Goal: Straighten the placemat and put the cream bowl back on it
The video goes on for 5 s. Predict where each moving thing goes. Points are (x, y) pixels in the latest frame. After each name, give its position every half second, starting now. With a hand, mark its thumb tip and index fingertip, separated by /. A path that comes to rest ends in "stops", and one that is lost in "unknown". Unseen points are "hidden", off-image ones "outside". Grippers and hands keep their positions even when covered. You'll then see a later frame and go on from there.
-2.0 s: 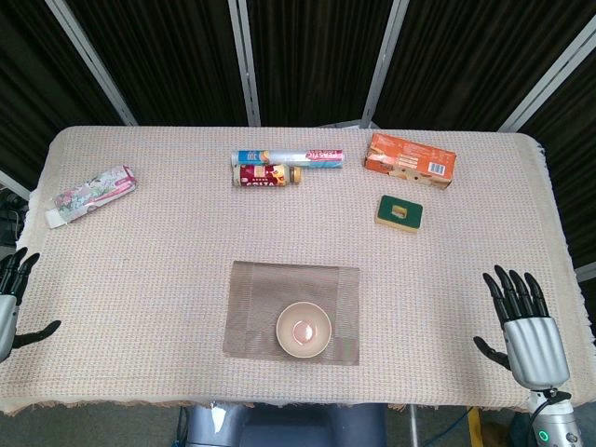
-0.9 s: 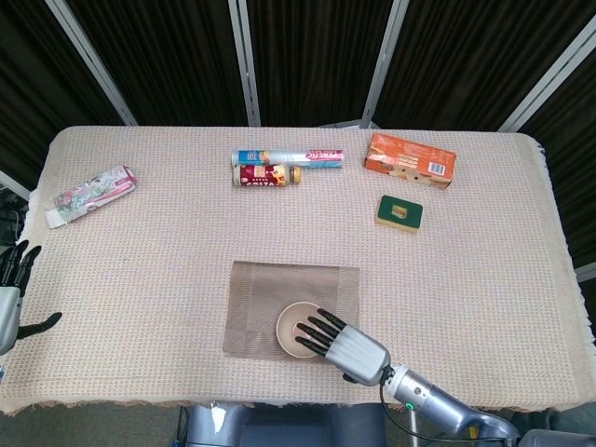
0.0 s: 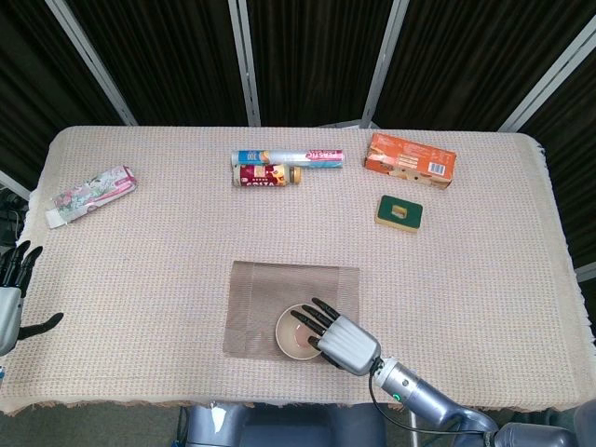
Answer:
cream bowl: (303, 332) (350, 286) (435, 246) (451, 246) (451, 259) stops
left robot hand: (62, 314)/(42, 247) (62, 316)/(42, 248) (67, 317)/(48, 250) (65, 317)/(45, 250) (77, 324)/(63, 257) (136, 344)/(140, 296) (196, 351)/(208, 334) (218, 349)/(230, 336) (224, 349)/(234, 339) (230, 347)/(237, 340) (240, 317)/(245, 311)
right robot hand: (321, 354)/(311, 343) (371, 307)/(367, 299) (448, 269)/(447, 260) (460, 270)/(460, 251) (459, 298)/(461, 235) (475, 314)/(488, 248) (486, 329)/(503, 262) (488, 329)/(504, 262) (488, 329)/(505, 262) (489, 329)/(506, 262) (492, 327)/(511, 260)

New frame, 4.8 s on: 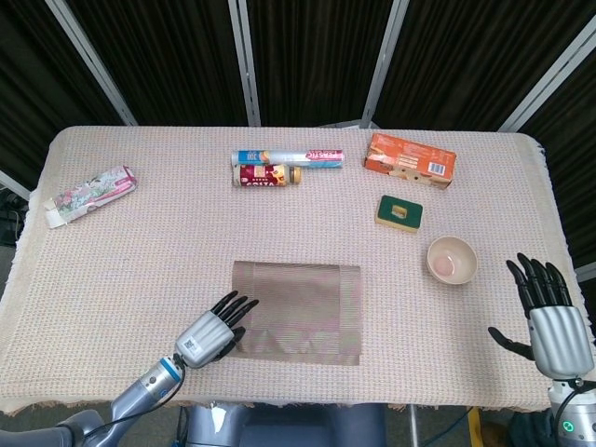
brown woven placemat: (295, 312) (292, 311) (274, 282) (265, 275) (264, 277) (264, 277) (264, 277) (261, 277) (260, 277) (259, 278) (265, 284)
left robot hand: (235, 344)/(239, 338) (248, 277)/(252, 270) (198, 225)/(200, 218) (147, 224)/(136, 184) (92, 269)/(69, 204) (69, 294)/(46, 227) (70, 300)/(49, 233) stops
right robot hand: (489, 329)/(508, 262) (496, 324)/(516, 257) (500, 321)/(519, 254) (484, 329)/(493, 262) (425, 339)/(411, 290) (380, 336)/(356, 304) (360, 329)/(337, 302) (352, 325)/(332, 301) (345, 323)/(326, 301) (340, 324)/(325, 306) (346, 328)/(340, 320)

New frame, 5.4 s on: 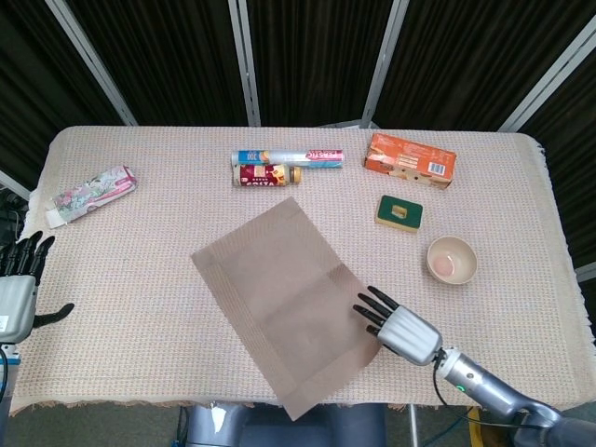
brown woven placemat: (292, 305) (320, 299) (322, 288) (321, 288) (321, 288) (321, 288) (321, 288) (323, 288) (326, 291) (318, 304) (303, 315)
left robot hand: (74, 305)/(53, 237) (77, 305)/(60, 237) (73, 305)/(54, 237) (106, 303)/(103, 242) (158, 297)/(174, 253) (195, 298)/(217, 265) (215, 300)/(239, 270) (223, 301)/(244, 277) (234, 298)/(240, 292) (229, 328)/(235, 323) (216, 349)/(222, 344)
right robot hand: (383, 345)/(374, 335) (403, 303)/(398, 297) (392, 265)/(385, 259) (431, 280)/(411, 234) (460, 322)/(460, 257) (473, 331)/(483, 265) (477, 327)/(487, 261) (478, 327)/(490, 262) (480, 327)/(493, 262) (479, 331)/(494, 264) (476, 334)/(491, 268)

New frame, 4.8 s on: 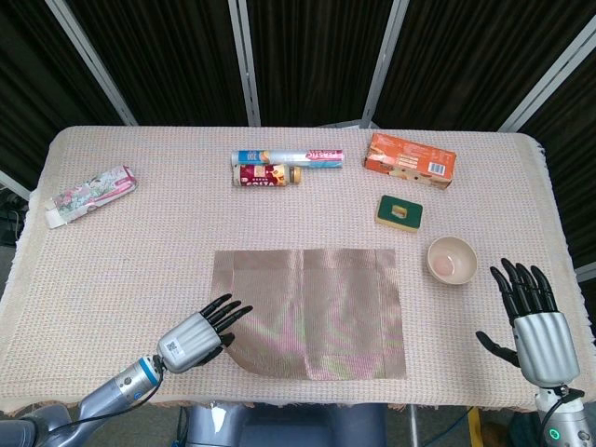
cream bowl: (453, 260) (453, 260) (453, 260) (453, 260) (453, 260) (453, 260) (448, 257) (419, 254) (351, 270) (287, 297) (277, 304)
brown woven placemat: (308, 314) (296, 317) (286, 319) stops
left robot hand: (222, 349)/(228, 345) (207, 348)/(213, 344) (189, 360)/(207, 336) (156, 352)/(180, 294) (120, 308)/(119, 242) (104, 290)/(92, 224) (103, 289)/(88, 222) (102, 289)/(87, 222) (100, 288)/(84, 221) (93, 285)/(75, 218) (89, 284)/(70, 217)
right robot hand: (477, 333)/(492, 267) (476, 335)/(489, 269) (474, 337)/(487, 271) (469, 335)/(478, 268) (455, 318)/(456, 261) (443, 296)/(439, 258) (441, 284)/(440, 262) (422, 280)/(423, 271) (365, 296)/(362, 288) (305, 319)/(299, 311) (301, 324)/(279, 302)

